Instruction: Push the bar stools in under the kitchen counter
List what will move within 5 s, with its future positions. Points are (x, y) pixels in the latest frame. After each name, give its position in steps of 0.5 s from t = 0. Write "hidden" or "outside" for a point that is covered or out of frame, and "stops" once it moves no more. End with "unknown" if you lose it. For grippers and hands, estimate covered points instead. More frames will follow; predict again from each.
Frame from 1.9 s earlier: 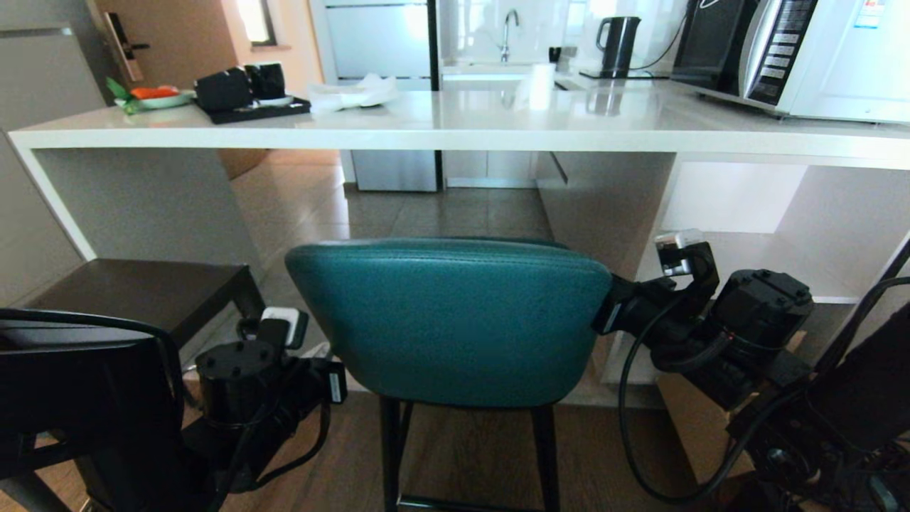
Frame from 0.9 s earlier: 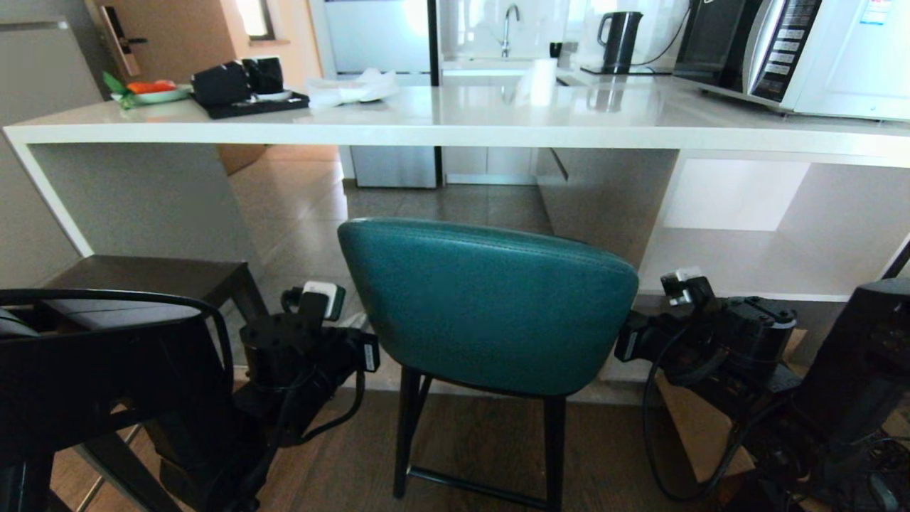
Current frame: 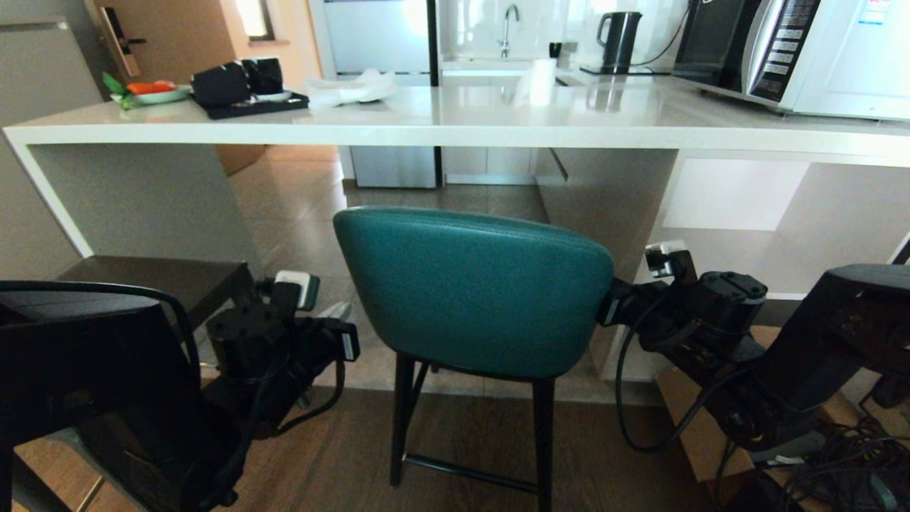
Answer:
dark grey bar stool: (128, 358) (128, 358) (128, 358) (128, 358) (128, 358) (128, 359) (125, 365) (111, 387) (97, 411) (88, 424) (88, 424)
robot's left gripper: (343, 305) (305, 284) (326, 247) (364, 247) (380, 258) (375, 267) (368, 263) (362, 258) (368, 247) (368, 251) (341, 249)
robot's right gripper: (603, 272) (625, 277) (616, 265) (606, 267) (596, 261) (596, 263) (594, 263) (589, 261) (588, 261) (589, 261) (601, 263)

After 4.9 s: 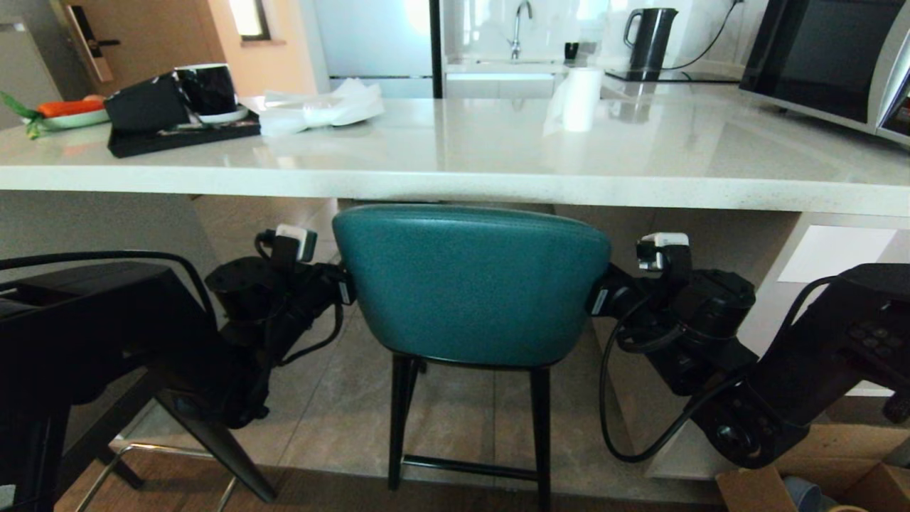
teal bar stool: (472, 327) (471, 326) (472, 323) (497, 320) (510, 319) stops
robot's left gripper: (346, 251) (333, 251) (363, 246) (394, 250) (406, 258) (347, 253) (303, 244) (170, 210) outside outside outside
robot's right gripper: (599, 263) (608, 257) (601, 258) (616, 251) (633, 246) (644, 249) (693, 257) (791, 252) outside outside outside

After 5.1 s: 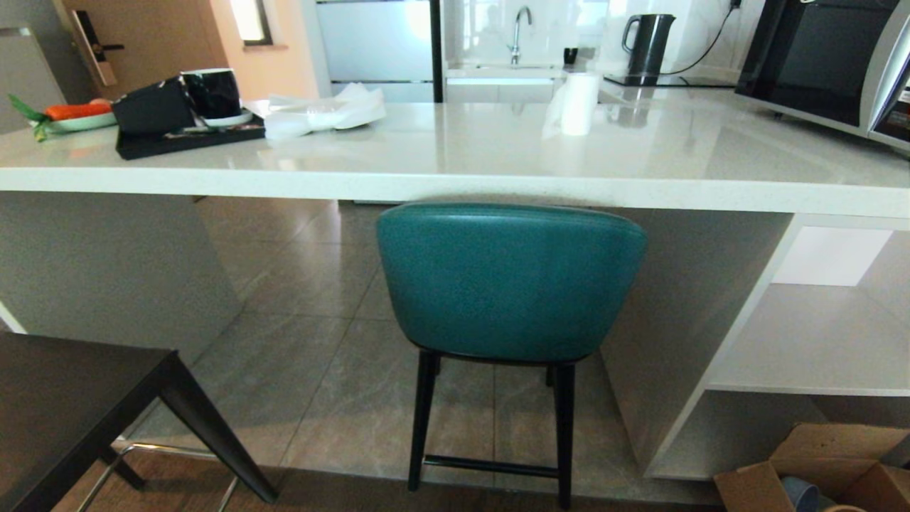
teal bar stool: (508, 323) (508, 323) (508, 323) (504, 312) (496, 288) (489, 267) (475, 259) (438, 260) (424, 256) (424, 247) (440, 243)
dark grey bar stool: (88, 424) (88, 424) (88, 424) (94, 413) (105, 394) (116, 378) (114, 376) (89, 390) (82, 390) (87, 383) (98, 383)

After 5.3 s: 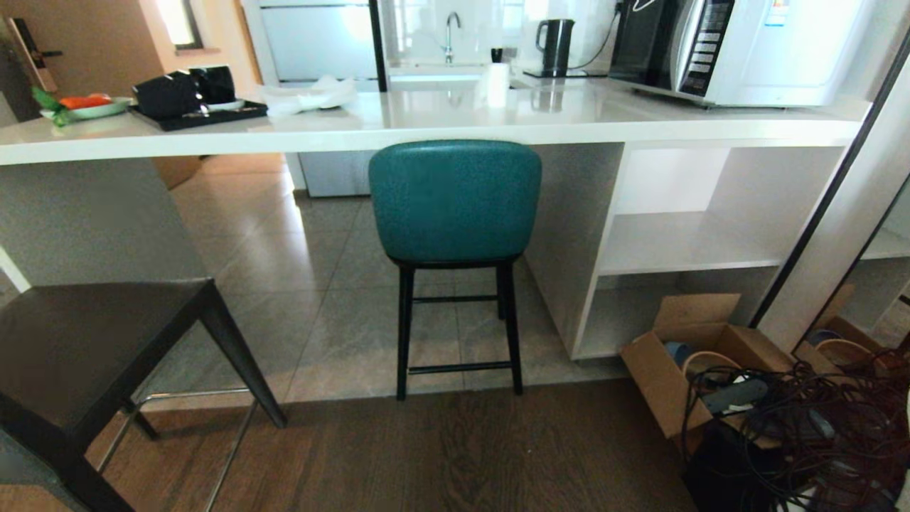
teal bar stool: (455, 243) (494, 243) (533, 242) (571, 242) (606, 241) (640, 240) (673, 239) (704, 237) (722, 237) stops
dark grey bar stool: (105, 384) (129, 391) (152, 398) (178, 405) (217, 409) (255, 413) (322, 413) (415, 410) (471, 410) (481, 410) (481, 410)

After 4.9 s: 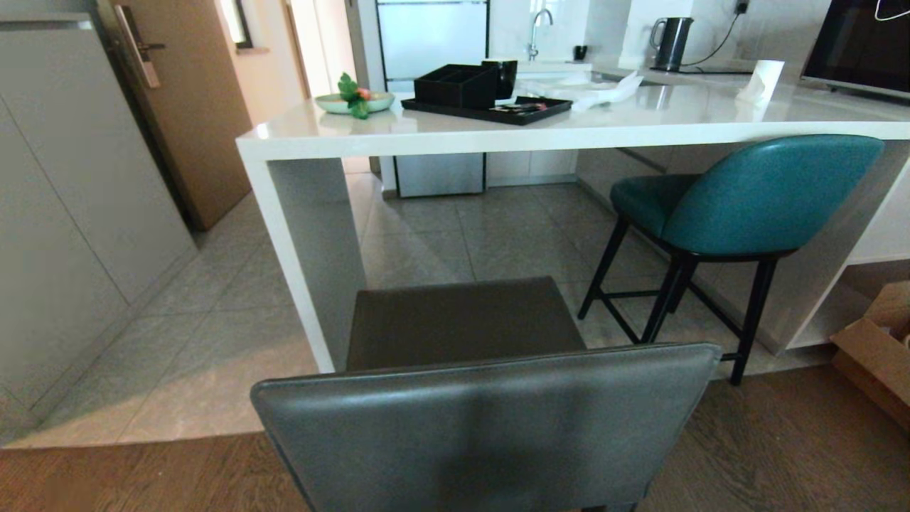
dark grey bar stool: (481, 410) (481, 410) (481, 410) (483, 410) (486, 410) (496, 403) (480, 393) (468, 390) (460, 388) stops
robot's left gripper: outside (102, 438) (198, 371) (268, 381) (304, 373) (328, 377) (346, 374) (348, 361) (340, 316) (302, 318) (230, 370)
robot's right gripper: outside (885, 392) (767, 342) (737, 344) (704, 341) (678, 335) (648, 310) (636, 299) (638, 319) (632, 300) (631, 299)

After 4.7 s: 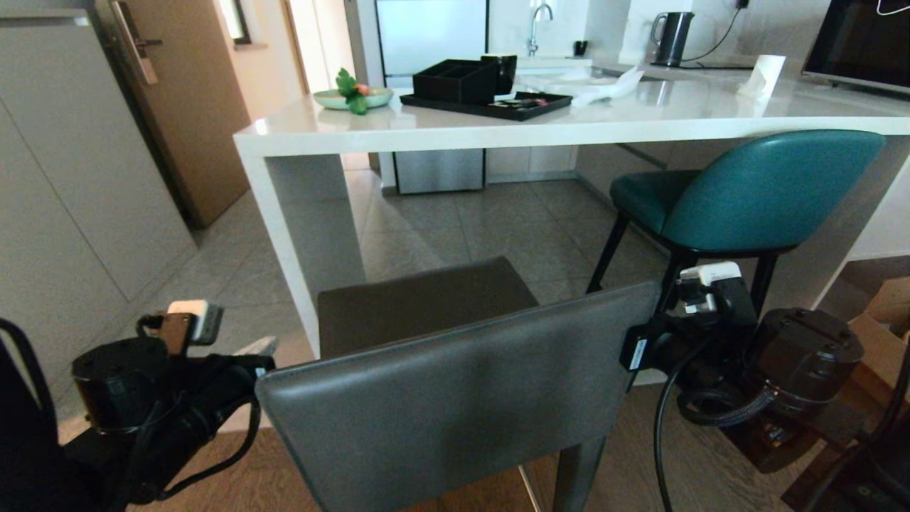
dark grey bar stool: (456, 387) (456, 387) (455, 387) (460, 385) (473, 380) (486, 375) (490, 366) (465, 360) (456, 355) stops
robot's left gripper: (264, 341) (209, 371) (226, 378) (234, 368) (296, 347) (321, 342) (331, 302) (308, 295) (310, 288) (303, 283) (311, 287)
robot's right gripper: (632, 299) (630, 300) (626, 301) (626, 298) (637, 286) (638, 287) (634, 288) (610, 273) (597, 262) (614, 259) (617, 261)

